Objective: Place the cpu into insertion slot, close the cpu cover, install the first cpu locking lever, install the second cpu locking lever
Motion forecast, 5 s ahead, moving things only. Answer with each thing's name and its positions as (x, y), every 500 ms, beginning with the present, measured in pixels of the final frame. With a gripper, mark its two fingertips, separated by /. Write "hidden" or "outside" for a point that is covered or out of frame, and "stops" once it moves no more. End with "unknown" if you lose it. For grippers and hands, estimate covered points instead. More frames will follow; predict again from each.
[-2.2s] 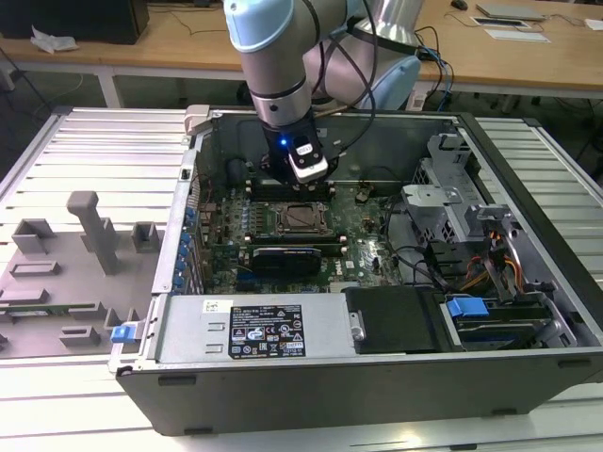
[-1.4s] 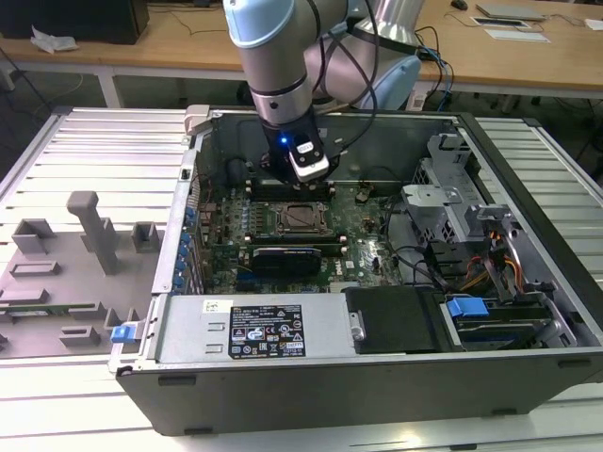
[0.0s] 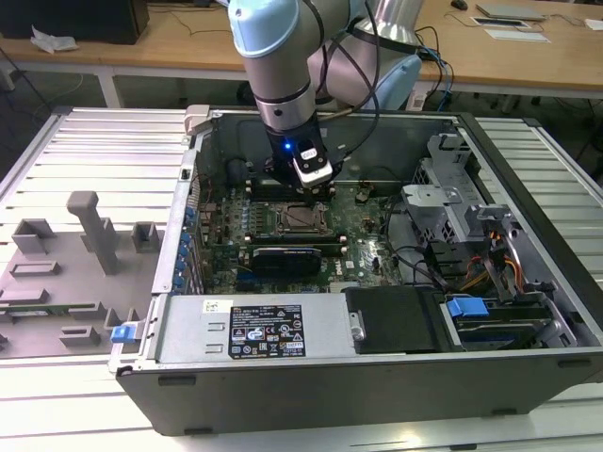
gripper: (312, 201)/(312, 201) (312, 199)/(312, 199) (313, 194)/(313, 194) (309, 195)/(309, 195) (299, 197)/(299, 197) (299, 197)/(299, 197) (300, 201)/(299, 201) (301, 209)/(300, 209) (301, 217)/(301, 217) (302, 215)/(301, 215) (302, 207)/(302, 207)

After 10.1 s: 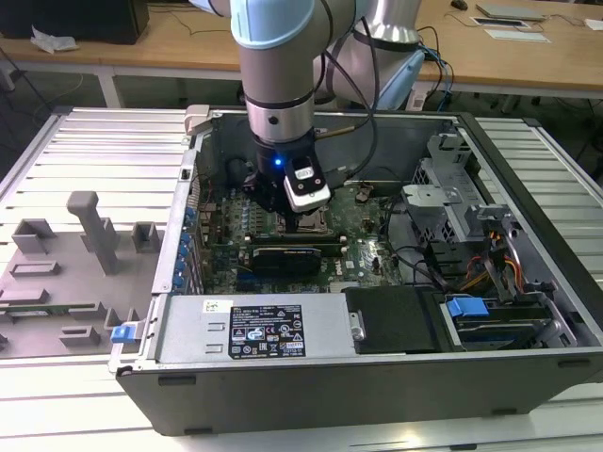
gripper: (293, 230)/(293, 230) (290, 228)/(290, 228) (287, 230)/(287, 230) (284, 232)/(283, 232) (281, 233)/(281, 233) (280, 232)/(279, 232) (279, 233)/(278, 233) (278, 232)/(278, 232) (276, 232)/(275, 232) (276, 231)/(275, 231) (277, 221)/(277, 221)

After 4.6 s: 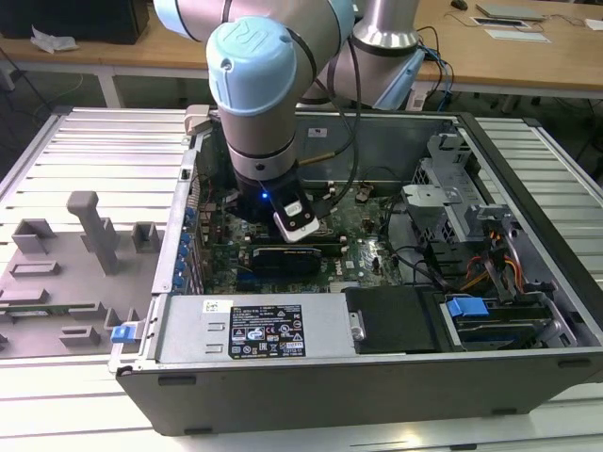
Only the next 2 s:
gripper: (276, 230)/(275, 230) (278, 221)/(278, 221) (287, 223)/(287, 223) (299, 224)/(299, 224) (302, 219)/(301, 219)

